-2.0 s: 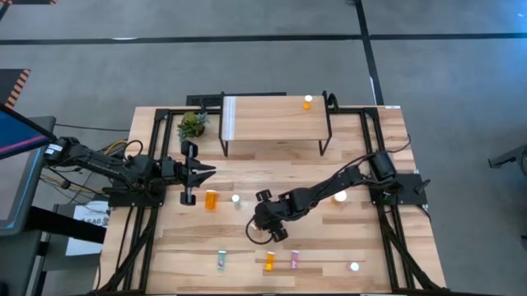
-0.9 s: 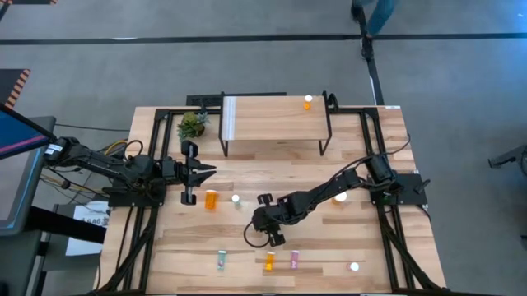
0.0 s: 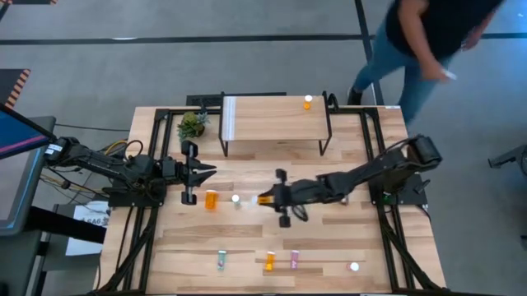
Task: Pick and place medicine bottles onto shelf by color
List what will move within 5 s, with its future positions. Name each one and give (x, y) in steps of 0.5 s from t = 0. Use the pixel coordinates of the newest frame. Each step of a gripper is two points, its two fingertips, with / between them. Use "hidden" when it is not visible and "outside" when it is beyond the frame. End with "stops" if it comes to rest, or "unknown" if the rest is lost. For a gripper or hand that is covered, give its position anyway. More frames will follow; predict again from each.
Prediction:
small orange pill bottle: (263, 200) (283, 149) (300, 123) (293, 142) (291, 166) (282, 185) (274, 189) (273, 191) (271, 192) (271, 194) (272, 198)
robot's left gripper: (216, 168)/(216, 171) (220, 173)/(220, 176) (226, 175)/(225, 178) (231, 177)/(231, 182) (254, 184)/(254, 192) (277, 189)/(277, 198) (279, 191)/(279, 200) (279, 192)/(278, 201) (279, 192)/(278, 200) (278, 196)/(277, 201) (278, 198)/(277, 203)
robot's right gripper: (260, 203)/(259, 197) (278, 149)/(282, 144) (293, 125)/(297, 122) (288, 140)/(292, 136) (286, 173)/(287, 167) (280, 192)/(280, 185) (270, 195)/(270, 188) (271, 199)/(270, 191) (270, 199)/(270, 192) stops

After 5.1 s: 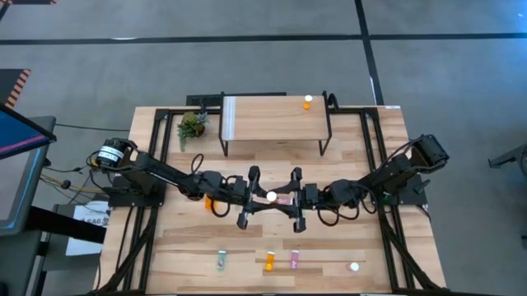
robot's right gripper: (269, 205)/(269, 191) (272, 208)/(271, 191) (279, 209)/(278, 192) (281, 208)/(281, 192) (281, 208)/(281, 192) (279, 202)/(280, 186) (278, 200)/(278, 184) (278, 207)/(277, 189) (266, 208)/(267, 190) (265, 206)/(267, 190) (266, 206)/(266, 194)

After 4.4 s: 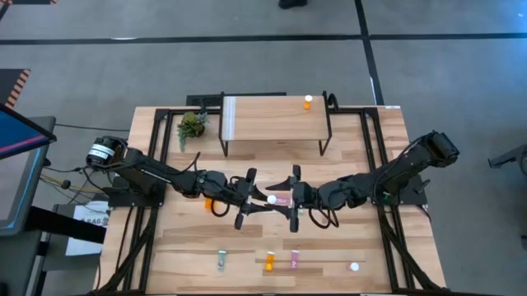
small orange pill bottle: (271, 201) (271, 201) (271, 201) (271, 198) (271, 196) (272, 192) (276, 171) (294, 139) (309, 129) (312, 120) (307, 117)
robot's left gripper: (274, 203)/(273, 208) (274, 203)/(273, 208) (274, 203)/(273, 208) (274, 202)/(273, 208) (273, 197)/(271, 207) (267, 187)/(267, 197) (263, 177)/(265, 190) (260, 174)/(261, 189) (253, 171)/(254, 185) stops
robot's right gripper: (265, 206)/(267, 189) (265, 207)/(266, 194) (266, 206)/(266, 197) (266, 206)/(267, 197) (266, 206)/(267, 197) (267, 197)/(268, 188) (270, 173)/(272, 165) (289, 141)/(292, 134) (304, 130)/(308, 125) (306, 118)/(312, 114) (301, 115)/(307, 111)

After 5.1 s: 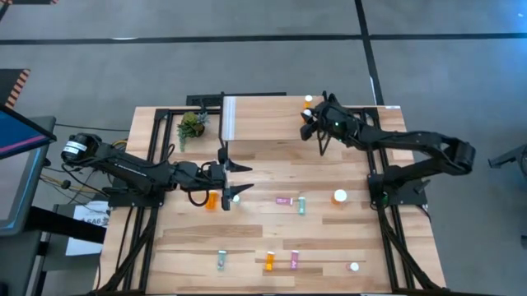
robot's left gripper: (253, 170)/(254, 184) (253, 170)/(254, 184) (253, 170)/(254, 184) (253, 170)/(254, 184) (253, 172)/(254, 186) (235, 172)/(234, 186) (231, 205)/(228, 219) (229, 212)/(225, 228) (231, 210)/(228, 226) (235, 214)/(232, 229) (235, 214)/(232, 229)
robot's right gripper: (300, 114)/(306, 110) (300, 113)/(305, 109) (301, 114)/(307, 110) (300, 115)/(308, 109) (307, 112)/(316, 105) (320, 131)/(325, 120) (319, 173)/(317, 158) (300, 222)/(296, 206) (283, 245)/(279, 231) (276, 262)/(269, 249) (277, 261)/(269, 249)

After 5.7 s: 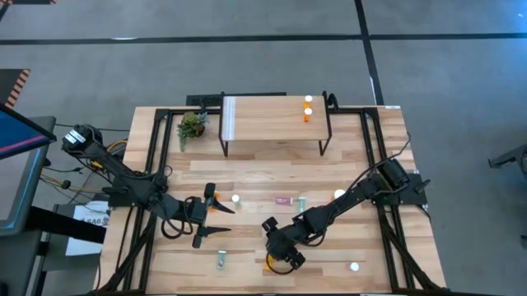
small orange pill bottle: (270, 261) (269, 261) (269, 261) (268, 261) (268, 261) (264, 263) (259, 265) stops
robot's left gripper: (235, 214)/(232, 229) (235, 214)/(232, 229) (235, 214)/(232, 229) (235, 214)/(232, 229) (235, 213)/(232, 228) (235, 213)/(232, 228) (234, 217)/(231, 232) (236, 232)/(230, 246) (249, 255)/(241, 267) (258, 252)/(250, 263) (259, 253)/(251, 264)
robot's right gripper: (276, 259)/(267, 247) (273, 261)/(265, 249) (274, 261)/(266, 250) (274, 260)/(267, 250) (274, 260)/(266, 249) (274, 260)/(267, 250) (274, 254)/(268, 243) (261, 270)/(259, 259) (272, 256)/(272, 247) (276, 248)/(276, 240) (274, 247)/(273, 240)

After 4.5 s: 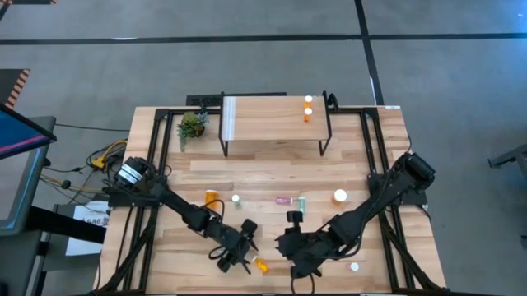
small orange pill bottle: (259, 265) (259, 265) (259, 265) (259, 265) (259, 265) (259, 265) (259, 265) (259, 264) (258, 260) (257, 252) (256, 246)
robot's left gripper: (258, 252)/(250, 263) (259, 253)/(251, 264) (259, 252)/(252, 264) (259, 253)/(252, 264) (258, 254)/(253, 263) (262, 263)/(258, 269) (262, 261)/(257, 268) (261, 262)/(258, 266) (255, 243)/(252, 249) (250, 237)/(246, 243) (249, 234)/(244, 243)
robot's right gripper: (276, 248)/(276, 240) (274, 247)/(273, 240) (273, 246)/(273, 239) (271, 245)/(271, 237) (271, 245)/(270, 237) (270, 244)/(270, 236) (271, 244)/(271, 237) (271, 244)/(271, 237) (272, 243)/(272, 235) (281, 234)/(282, 226) (289, 234)/(289, 226)

